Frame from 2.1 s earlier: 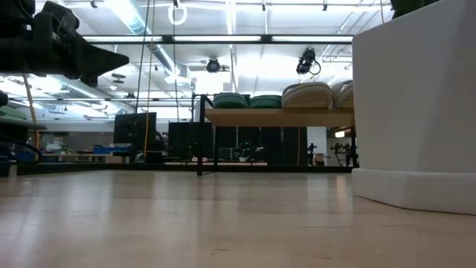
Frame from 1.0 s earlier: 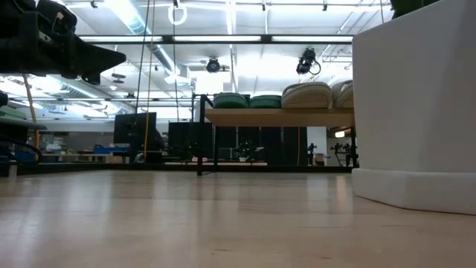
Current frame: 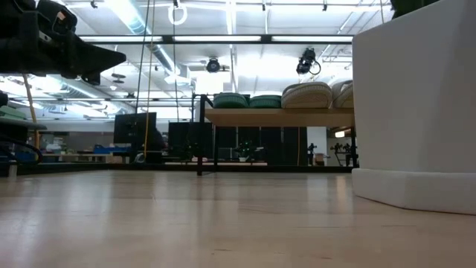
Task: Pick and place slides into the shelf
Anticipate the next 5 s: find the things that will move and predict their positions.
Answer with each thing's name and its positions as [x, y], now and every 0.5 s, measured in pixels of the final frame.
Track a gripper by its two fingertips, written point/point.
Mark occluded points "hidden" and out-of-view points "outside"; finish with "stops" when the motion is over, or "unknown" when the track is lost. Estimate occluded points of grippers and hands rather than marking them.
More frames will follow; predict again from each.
robot's right gripper: [367, 40]/[367, 40] [369, 50]/[369, 50] [365, 74]/[365, 74] [364, 77]/[364, 77] [363, 78]/[363, 78] [365, 76]/[365, 77] [365, 76]/[365, 77] [365, 76]/[364, 77] [366, 70]/[365, 71] stops

